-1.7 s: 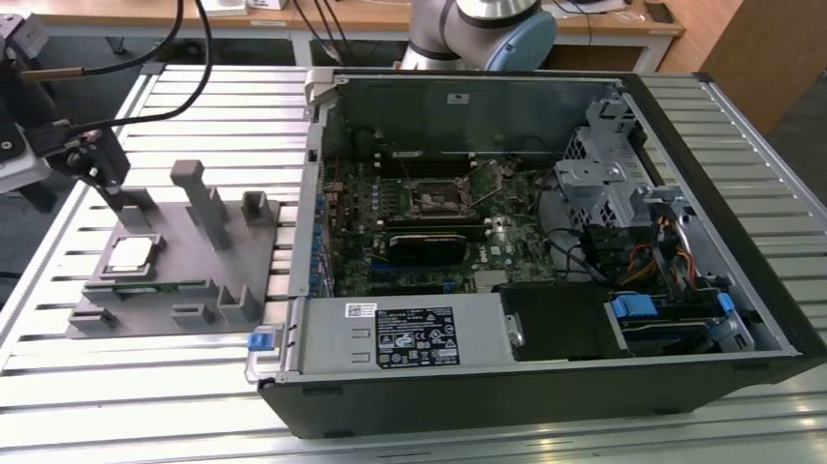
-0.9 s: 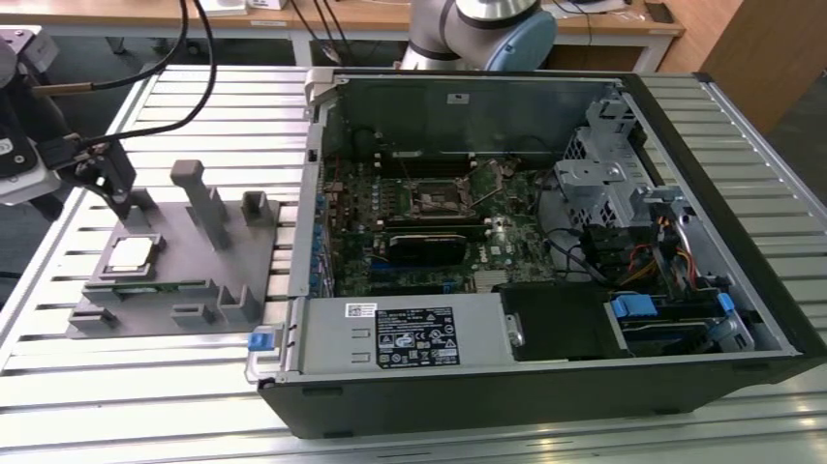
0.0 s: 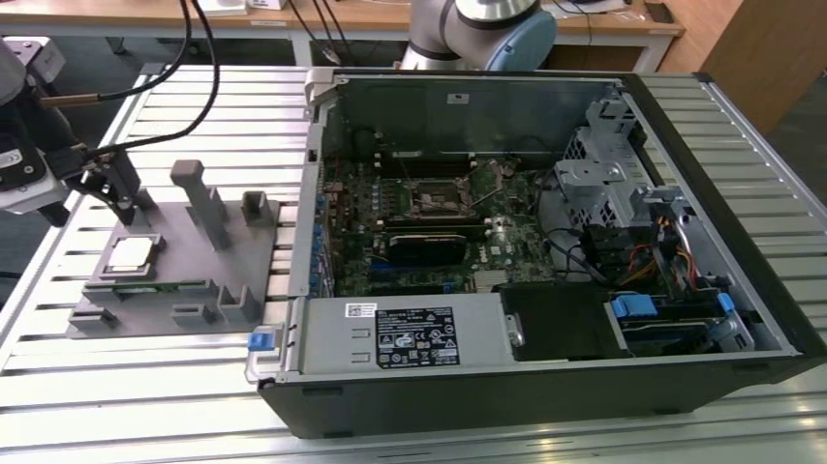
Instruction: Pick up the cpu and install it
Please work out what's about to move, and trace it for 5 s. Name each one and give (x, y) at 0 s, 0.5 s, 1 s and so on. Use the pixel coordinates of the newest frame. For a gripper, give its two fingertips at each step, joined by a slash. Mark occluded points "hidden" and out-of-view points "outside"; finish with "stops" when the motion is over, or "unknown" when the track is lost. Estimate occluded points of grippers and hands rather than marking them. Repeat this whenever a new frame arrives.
gripper: (132, 223)/(72, 225) (135, 228)/(76, 230) (138, 232)/(80, 234) (141, 235)/(83, 237) (143, 238)/(86, 240) (146, 242)/(89, 244) (148, 245)/(92, 247) (151, 248)/(96, 250) (154, 251)/(99, 252) stops

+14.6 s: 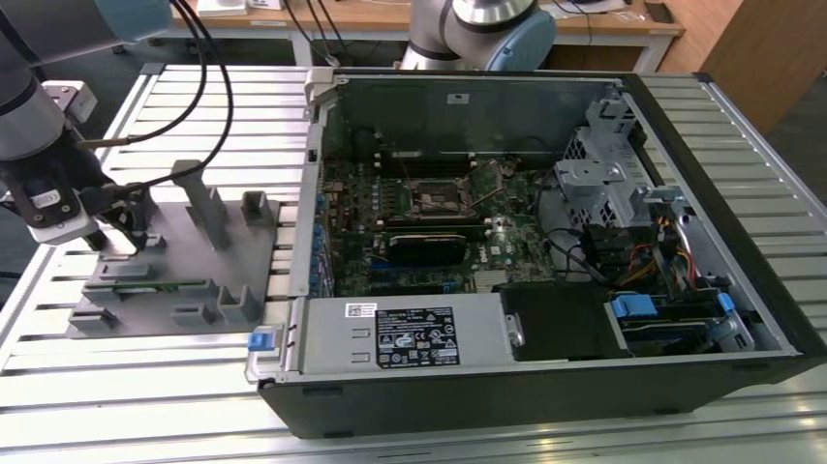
silver square CPU: (120, 244) (119, 243) (117, 240) (115, 237) (113, 235) (111, 233) (110, 231) (108, 229) (106, 227) (104, 226) (101, 223)
gripper: (144, 248)/(108, 248) (143, 247)/(107, 247) (141, 245)/(105, 245) (140, 243)/(104, 243) (139, 241)/(102, 241) (137, 239)/(100, 239) (136, 237)/(99, 237) (134, 234)/(97, 235) (132, 232)/(95, 232) stops

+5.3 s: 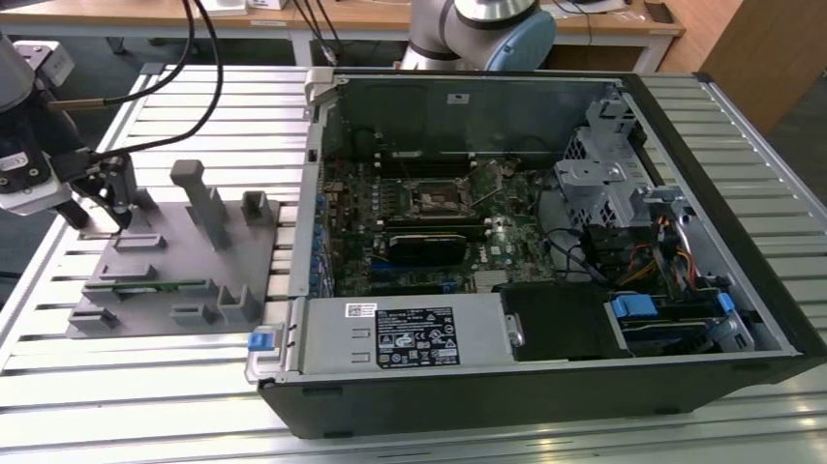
silver square CPU: (99, 220) (96, 216) (92, 210) (89, 206) (85, 201) (80, 196) (74, 189) (67, 182) (59, 172) (48, 160) (37, 145)
gripper: (128, 227)/(90, 227) (124, 222)/(85, 222) (121, 217)/(81, 217) (117, 212)/(77, 212) (113, 206)/(73, 207) (110, 202)/(69, 202) (106, 196)/(64, 196) (100, 188)/(57, 188) (93, 178)/(49, 178) (84, 167)/(40, 167) (75, 153)/(29, 153)

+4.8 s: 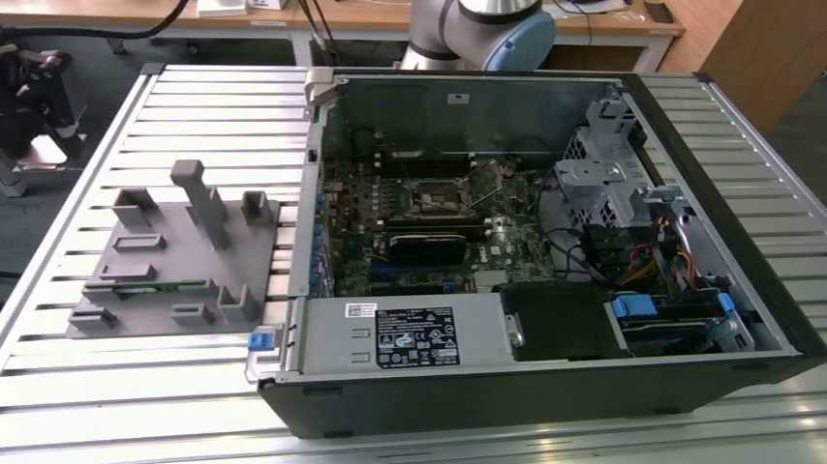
silver square CPU: (41, 152) (29, 136) (22, 124) (18, 115) (30, 114) (42, 114) (53, 114) (65, 114) (75, 113) (83, 113) (90, 113)
gripper: (79, 159)/(34, 159) (70, 145)/(23, 145) (59, 130)/(10, 130) (59, 124)/(10, 123) (70, 122)/(20, 122) (86, 122)/(37, 122) (98, 122)/(49, 122) (106, 123)/(57, 122) (113, 123)/(65, 122) (120, 123)/(72, 122) (127, 123)/(79, 122)

